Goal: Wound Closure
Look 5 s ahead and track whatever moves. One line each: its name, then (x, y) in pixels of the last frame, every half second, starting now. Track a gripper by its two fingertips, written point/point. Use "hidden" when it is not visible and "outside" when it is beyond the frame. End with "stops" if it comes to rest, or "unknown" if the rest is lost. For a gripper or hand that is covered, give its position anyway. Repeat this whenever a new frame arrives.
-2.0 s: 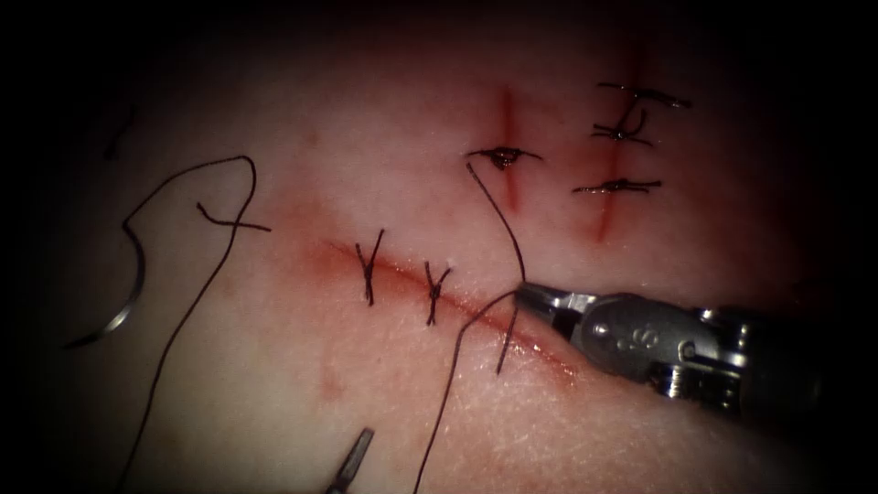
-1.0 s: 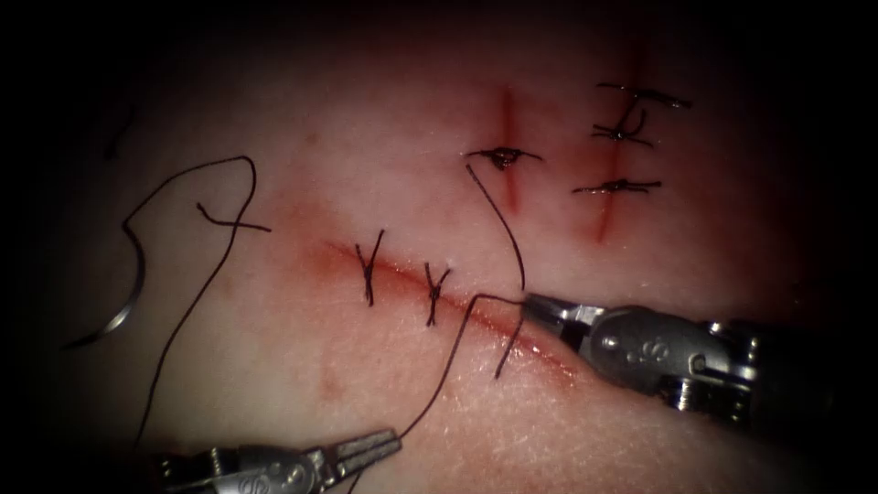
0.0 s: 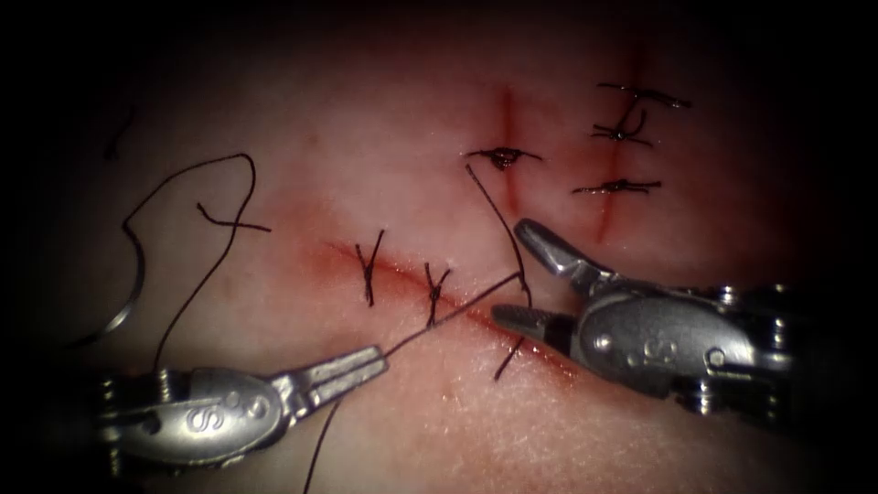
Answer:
black suture thread with curved needle: (316, 324) (318, 324) (327, 318) (327, 318) (320, 314) (303, 297) (300, 291) (302, 288) (308, 301) (313, 313) (316, 312)
left gripper: (380, 350)/(387, 368) (392, 350)/(399, 366) (335, 349)/(438, 491) (406, 426)/(428, 464) (354, 363)/(360, 381) (291, 293)/(298, 312) (309, 245)/(314, 264) (346, 202)/(348, 221) (383, 250)/(388, 269) (421, 298)/(428, 317) (439, 287)/(446, 305)
right gripper: (519, 224)/(492, 313) (483, 258)/(473, 279) (524, 214)/(514, 232) (525, 219)/(516, 236) (548, 258)/(516, 331) (584, 282)/(572, 316) (509, 287)/(507, 307) (406, 288)/(409, 307) (422, 260)/(411, 302) (438, 231)/(413, 296) (431, 257)/(416, 332)

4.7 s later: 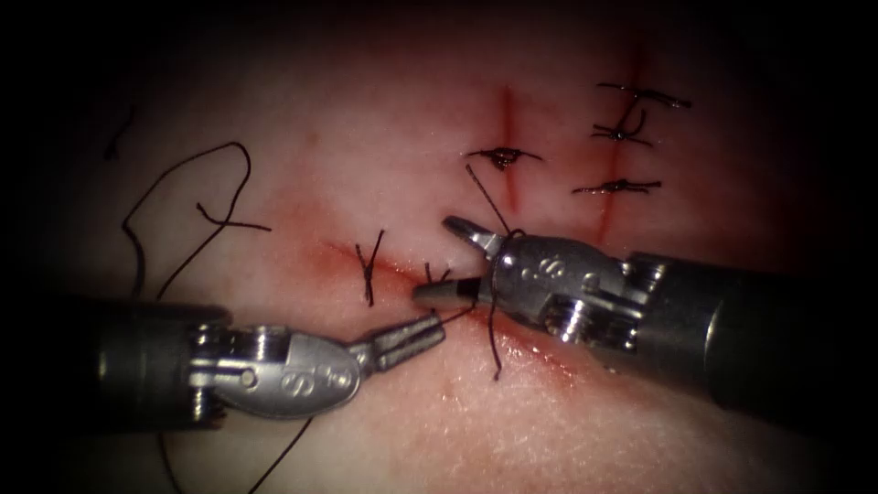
black suture thread with curved needle: (316, 318) (316, 307) (316, 296) (318, 296) (324, 305) (334, 307) (329, 305) (332, 302) (344, 272) (355, 243) (366, 219)
left gripper: (436, 317)/(444, 336) (441, 267)/(447, 285) (446, 217)/(449, 233) (458, 263)/(461, 279) (490, 325)/(492, 335) (532, 302)/(538, 320) (521, 288)/(526, 305) (505, 271)/(509, 287) (510, 175)/(514, 191) (516, 80)/(519, 96) (524, 4)/(527, 18)
right gripper: (444, 220)/(414, 294) (422, 281)/(417, 357) (399, 343)/(420, 420) (423, 252)/(427, 312) (469, 239)/(443, 301) (529, 221)/(498, 264) (502, 209)/(468, 249) (512, 229)/(499, 241) (505, 278)/(493, 290) (499, 326)/(487, 338) (491, 368)/(479, 379)

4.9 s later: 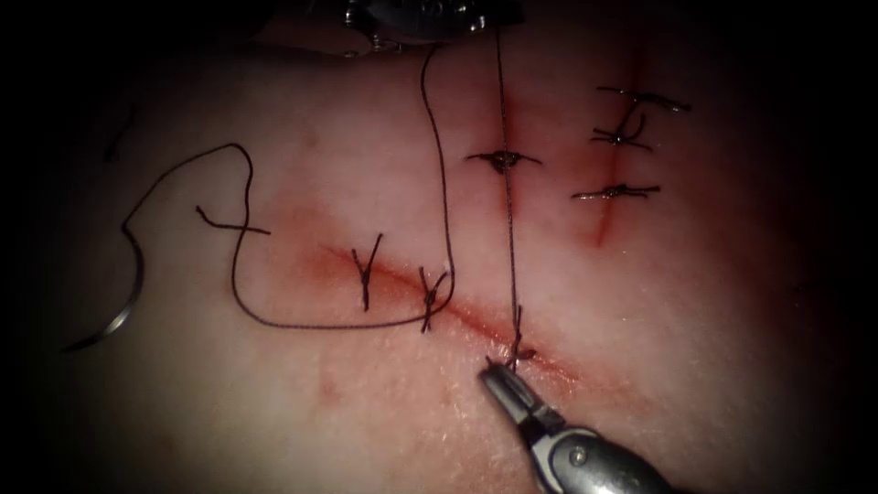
black suture thread with curved needle: (365, 220) (372, 215) (379, 210) (384, 209) (381, 225) (379, 247) (368, 272) (363, 276) (359, 280) (357, 285) (357, 289)
left gripper: (520, 4)/(523, 19) (541, 2)/(544, 11) (562, 1)/(565, 3) (565, 0)/(568, 3) (530, 3)/(532, 18) (412, 108)/(414, 126) (399, 242)/(403, 261) (420, 272)/(423, 290) (440, 302)/(443, 319) (455, 320)/(458, 337) (456, 328)/(459, 345)
right gripper: (494, 365)/(481, 376) (480, 382)/(467, 393) (465, 399)/(453, 410) (459, 413)/(442, 431) (450, 442)/(409, 492) (476, 436)/(447, 492) (421, 329)/(412, 344) (409, 343)/(404, 359) (396, 356)/(397, 373) (403, 399)/(410, 417) (425, 453)/(435, 471)

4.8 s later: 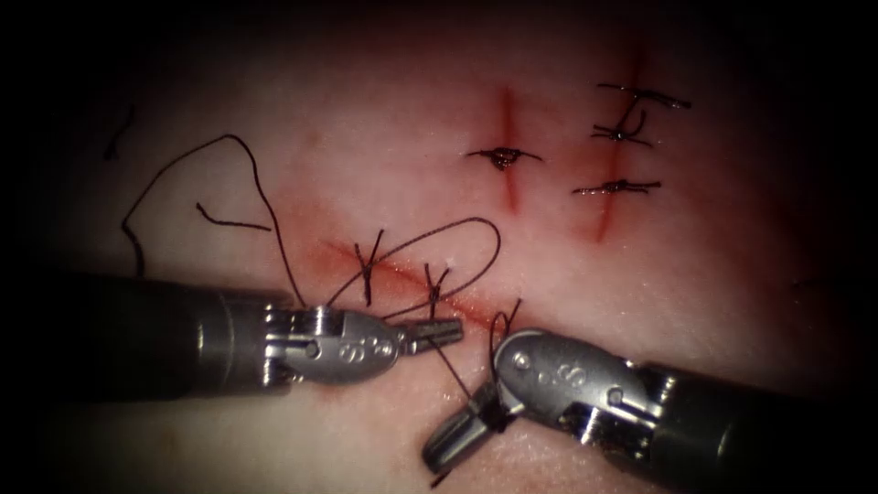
black suture thread with curved needle: (357, 288) (357, 289) (357, 290) (357, 294) (335, 327) (348, 324) (354, 322) (352, 314) (341, 296) (335, 283) (337, 276)
left gripper: (460, 321)/(462, 338) (450, 339)/(453, 355) (441, 357)/(443, 372) (417, 395)/(420, 410) (354, 492)/(357, 492) (388, 492)/(391, 492) (398, 492)/(400, 492) (405, 468)/(407, 473) (410, 405)/(410, 422) (416, 338)/(414, 363) (422, 269)/(420, 293)
right gripper: (425, 451)/(436, 469) (424, 456)/(434, 473) (422, 461)/(432, 477) (449, 435)/(458, 450) (486, 338)/(494, 355) (516, 287)/(524, 302) (508, 272)/(516, 287) (521, 230)/(529, 257) (565, 146)/(572, 205) (550, 144)/(556, 210) (447, 263)/(451, 301)

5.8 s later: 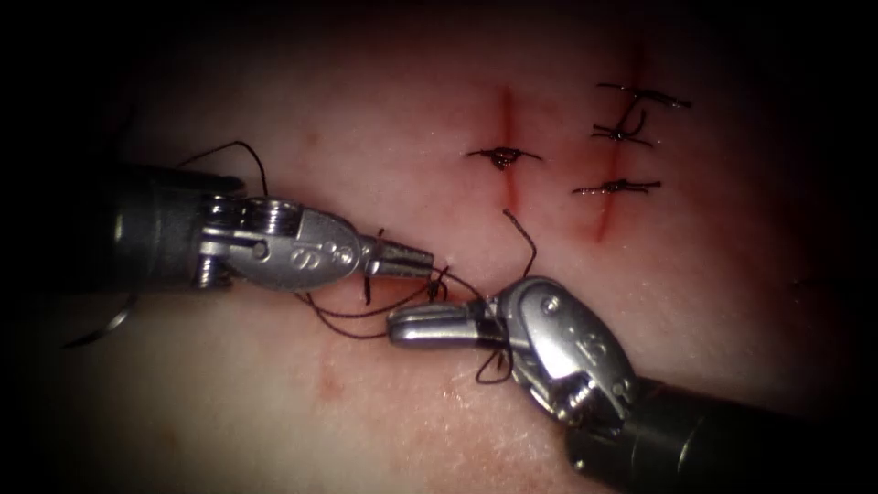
black suture thread with curved needle: (338, 272) (335, 267) (347, 263) (353, 261) (359, 259) (364, 258) (362, 258) (357, 258) (347, 252) (347, 228) (367, 217)
left gripper: (434, 255)/(431, 274) (452, 307)/(450, 324) (472, 328)/(471, 346) (503, 329)/(502, 347) (531, 319)/(530, 337) (552, 310)/(551, 327) (549, 314)/(547, 332) (536, 321)/(535, 339) (511, 267)/(510, 286) (486, 74)/(485, 90) (537, 6)/(537, 21)
right gripper: (390, 318)/(391, 338) (419, 266)/(412, 283) (506, 231)/(448, 282) (545, 225)/(470, 271) (581, 220)/(508, 253) (607, 221)/(541, 241) (595, 242)/(534, 257) (549, 232)/(514, 243) (517, 250)/(502, 259) (505, 290)/(490, 300) (498, 336)/(483, 346)

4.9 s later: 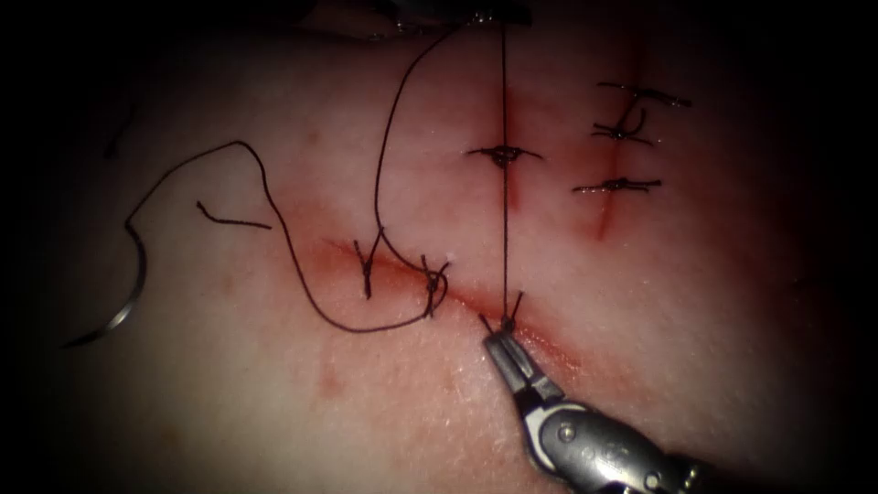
black suture thread with curved needle: (365, 217) (375, 217) (368, 227) (355, 233) (347, 233) (346, 235) (346, 239) (346, 242) (354, 231) (356, 210) (361, 206)
left gripper: (530, 7)/(530, 22) (562, 5)/(562, 21) (513, 26)/(514, 42) (472, 35)/(475, 54) (474, 27)/(477, 48) (484, 30)/(488, 54) (495, 41)/(499, 67) (497, 52)/(499, 80) (487, 41)/(491, 67) (513, 23)/(517, 42) (459, 47)/(504, 141)
right gripper: (502, 332)/(487, 342) (483, 355)/(466, 367) (477, 406)/(441, 458) (534, 332)/(484, 401) (534, 266)/(488, 329) (481, 265)/(441, 328) (447, 254)/(412, 318) (444, 246)/(409, 310) (464, 225)/(421, 291) (675, 211)/(644, 282) (734, 224)/(706, 294)

